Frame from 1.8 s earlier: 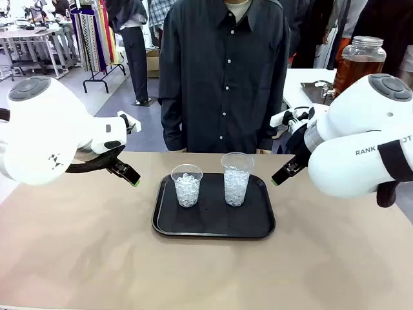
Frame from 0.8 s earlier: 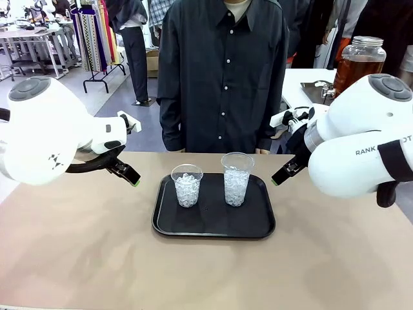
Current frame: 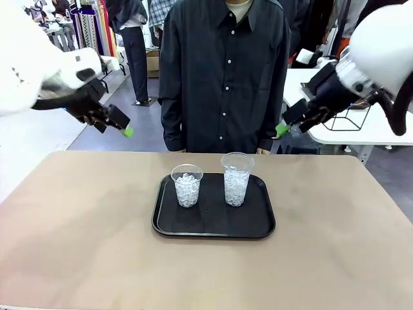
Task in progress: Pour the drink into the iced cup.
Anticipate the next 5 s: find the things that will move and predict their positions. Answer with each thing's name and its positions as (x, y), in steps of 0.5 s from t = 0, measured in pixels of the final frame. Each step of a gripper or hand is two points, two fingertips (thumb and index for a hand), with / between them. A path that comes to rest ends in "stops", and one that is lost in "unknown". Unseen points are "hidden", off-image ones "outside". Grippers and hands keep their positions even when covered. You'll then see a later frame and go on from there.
hand on the right: (258, 153)/(262, 158) (258, 152)/(262, 158) (256, 152)/(259, 158) (255, 152)/(259, 158) (252, 153)/(257, 156) (254, 153)/(260, 155) (258, 153)/(264, 155) (266, 152)/(270, 154) (253, 125)/(253, 128) (214, 142)/(205, 154) (205, 148)/(193, 163)
robot's left gripper: (129, 132)/(107, 129) (125, 122)/(110, 133) (127, 135)/(113, 145) (122, 130)/(110, 144) (118, 126)/(113, 146) (119, 118)/(122, 141) (114, 110)/(120, 137) (115, 113)/(118, 142) stops
robot's right gripper: (300, 131)/(278, 130) (298, 136)/(284, 118) (296, 142)/(282, 124) (293, 141)/(282, 117) (291, 137)/(287, 107) (291, 137)/(288, 106) (292, 131)/(291, 100) stops

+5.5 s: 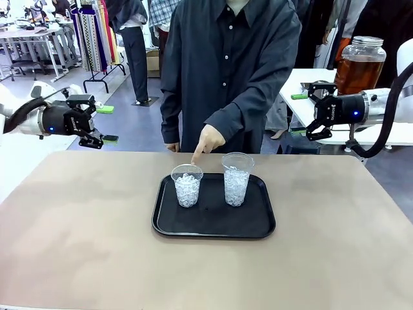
hand on the left: (177, 151)/(174, 152) (172, 150)/(168, 152) (165, 152)/(161, 155) (162, 153)/(158, 156) outside outside outside outside outside outside outside
hand on the right: (204, 149)/(192, 164) (202, 150)/(190, 164) (205, 152)/(192, 165) (205, 152)/(192, 165) (205, 152)/(193, 165) (206, 151)/(194, 164) (206, 151)/(194, 165) (214, 146)/(204, 160) (224, 139)/(217, 153) (234, 132)/(230, 147) (247, 153)/(250, 158)
robot's left gripper: (114, 113)/(119, 138) (115, 127)/(121, 136) (116, 128)/(121, 137) (125, 151)/(131, 140) (129, 163)/(135, 148) (131, 166)/(137, 149) (144, 175)/(150, 158) (155, 182)/(160, 165) (163, 185)/(168, 169) (170, 187)/(175, 171) (174, 189)/(179, 173)

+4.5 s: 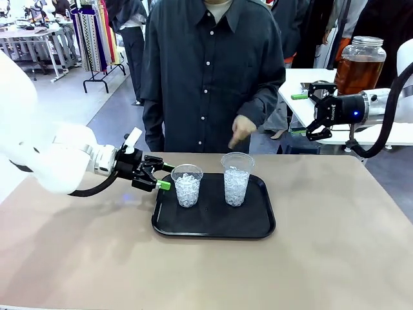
short clear plastic cup with ice: (187, 185) (187, 185) (187, 185) (187, 185) (189, 185) (190, 185) (191, 185) (192, 183) (193, 183) (182, 145) (174, 115)
hand on the right: (234, 132)/(230, 147) (247, 153)/(250, 158) outside outside outside outside outside outside outside (250, 152)/(252, 157) (248, 146)/(253, 155)
robot's left gripper: (170, 187)/(175, 171) (174, 189)/(179, 173) (180, 193)/(184, 177) (183, 195)/(188, 178) (189, 194)/(194, 178) (194, 196)/(199, 180) (197, 196)/(201, 182) (197, 193)/(201, 179) (200, 189)/(202, 178) (194, 161)/(195, 149) (180, 113)/(181, 104)

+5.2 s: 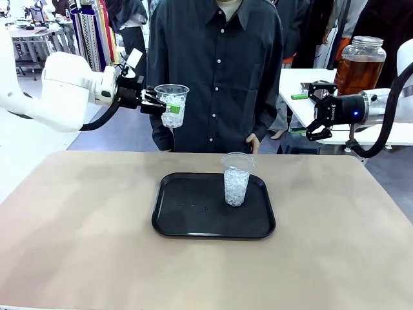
short clear plastic cup with ice: (172, 105) (172, 107) (172, 107) (172, 107) (172, 107) (172, 107) (172, 107) (174, 103) (176, 104) (181, 104) (195, 102)
hand on the left: (170, 152)/(166, 157) (175, 151)/(172, 155) (179, 149)/(177, 151) (179, 143)/(178, 147) (185, 143)/(183, 147) (184, 149)/(182, 152) (181, 148)/(179, 152) (180, 147)/(177, 151) (178, 148)/(176, 151) stops
hand on the right: (247, 141)/(254, 154) (232, 129)/(237, 138) (191, 87)/(189, 86) (176, 90)/(170, 91) (176, 90)/(170, 90) (176, 90)/(169, 90) (176, 89)/(169, 90) (177, 86)/(171, 87) (179, 86)/(174, 87) (184, 86)/(179, 87) (196, 84)/(191, 85)
robot's left gripper: (180, 111)/(181, 102) (180, 113)/(181, 104) (180, 113)/(181, 104) (180, 113)/(181, 104) (180, 113)/(181, 104) (180, 113)/(181, 104) (180, 113)/(181, 104) (172, 119)/(174, 108) (153, 145)/(156, 131) (136, 168)/(142, 153) (134, 171)/(140, 155)

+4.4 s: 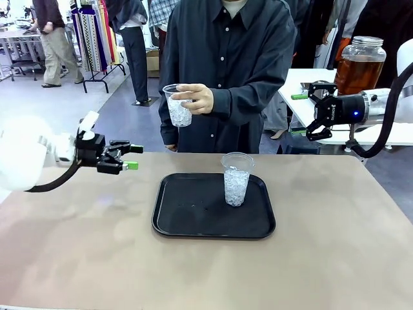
short clear plastic cup with ice: (179, 105) (192, 102) (205, 100) (231, 102) (265, 106) (300, 111) (315, 112) stops
hand on the left: (177, 148)/(175, 152) (178, 150)/(175, 154) (179, 152)/(175, 156) (210, 138)/(208, 140) (260, 113)/(261, 113) (310, 89)/(314, 86) (332, 80)/(336, 77) stops
hand on the right: (181, 87)/(176, 87) (193, 85)/(189, 85) (206, 83)/(201, 83) (229, 86)/(227, 86) (261, 93)/(263, 94) (293, 99)/(299, 101) (307, 102)/(315, 104) (308, 101)/(317, 103) (308, 100)/(316, 102) stops

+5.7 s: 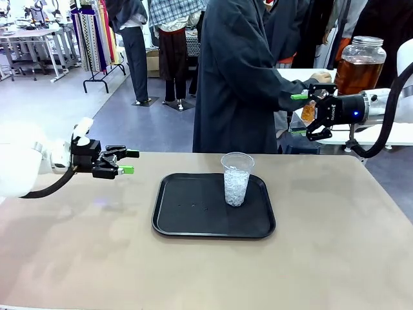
short clear plastic cup with ice: (310, 108) (296, 90) (311, 85) (325, 81) (328, 83) (327, 88) stops
hand on the left: (328, 82)/(332, 80) (302, 103)/(300, 110) (286, 119)/(283, 126) (269, 136)/(265, 142) (261, 143)/(257, 148) (252, 151)/(247, 155) (248, 152)/(244, 156) (240, 152)/(235, 156) (222, 148)/(216, 152) (221, 133)/(217, 140) (227, 138)/(236, 152)
hand on the right: (305, 98)/(313, 98) (299, 83)/(304, 76) (315, 82)/(317, 72) (330, 80)/(329, 69) (325, 81)/(325, 72) (294, 86)/(297, 84) outside (263, 139)/(265, 144) (257, 146)/(259, 150) (258, 152)/(261, 156) (265, 152)/(268, 156)

